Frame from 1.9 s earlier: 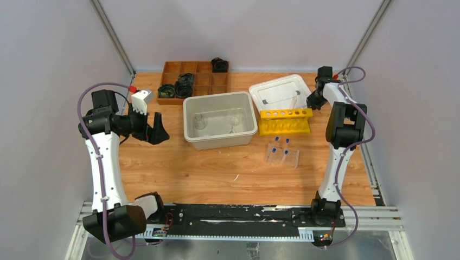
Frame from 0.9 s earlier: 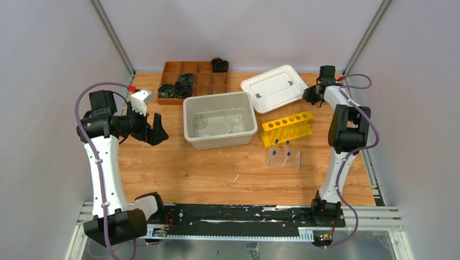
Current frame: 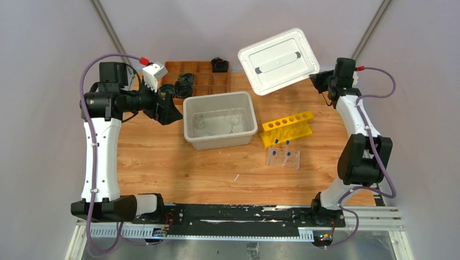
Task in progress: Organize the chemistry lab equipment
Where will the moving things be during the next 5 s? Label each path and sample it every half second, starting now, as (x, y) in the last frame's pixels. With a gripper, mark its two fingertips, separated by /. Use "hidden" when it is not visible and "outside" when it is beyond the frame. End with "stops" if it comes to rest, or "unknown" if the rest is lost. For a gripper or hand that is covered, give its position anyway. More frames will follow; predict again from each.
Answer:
white plastic lid: (279, 61) (248, 62) (220, 79) (220, 80) (209, 89) (198, 98) (198, 106) (201, 109) (203, 110) (215, 86) (222, 89)
robot's left gripper: (168, 104)/(183, 115) (182, 90)/(196, 95) (185, 91)/(197, 95) (191, 94)/(194, 95) (176, 79)/(180, 82) (161, 102)/(164, 106) (168, 118)/(169, 120) (173, 124)/(173, 126) (173, 123)/(175, 127) (173, 121)/(169, 134) (157, 112)/(167, 136)
robot's right gripper: (311, 76)/(311, 76) (287, 72)/(287, 72) (259, 83)/(259, 83) (258, 85)/(258, 85) (252, 80)/(259, 92) (260, 76)/(264, 88) (249, 80)/(253, 93) (235, 89)/(238, 97) (233, 95)/(233, 97) (244, 77)/(244, 78) (249, 79)/(249, 80)

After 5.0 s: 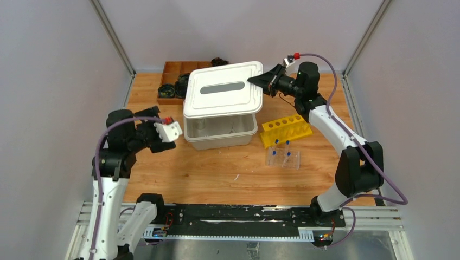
white plastic lid: (223, 89) (219, 107) (218, 111) stops
robot's left gripper: (157, 112)/(168, 135) (164, 117)/(181, 131) (167, 117)/(183, 128) (170, 115)/(185, 124) (171, 114)/(185, 123) (170, 114)/(184, 123) (170, 110)/(188, 119) (173, 114)/(188, 121) (173, 121)/(188, 128) (177, 123)/(191, 129) (179, 125)/(192, 130)
robot's right gripper: (248, 80)/(248, 82) (242, 98)/(242, 99) (241, 103)/(242, 105) (242, 110)/(246, 116) (243, 105)/(252, 111) (249, 109)/(260, 112) (250, 113)/(258, 113) (248, 109)/(255, 109) (245, 103)/(251, 103) stops

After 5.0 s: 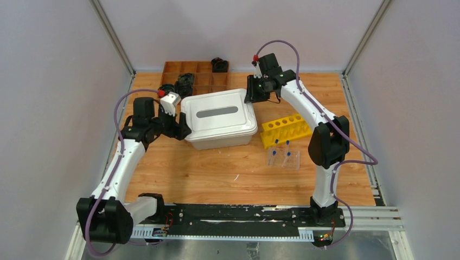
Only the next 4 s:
robot's left gripper: (179, 125)/(191, 130) (180, 126)/(192, 131) (176, 125)/(188, 130) (176, 116)/(189, 121) (156, 100)/(177, 108) (149, 126)/(169, 131) (158, 135)/(177, 136) (156, 128)/(175, 128) (160, 122)/(180, 125)
robot's right gripper: (246, 102)/(251, 102) (251, 105)/(256, 106) (251, 106)/(255, 107) (254, 109)/(261, 110) (268, 90)/(290, 94) (333, 115)/(354, 129) (329, 142)/(347, 155) (325, 137)/(344, 148) (310, 136)/(330, 140)

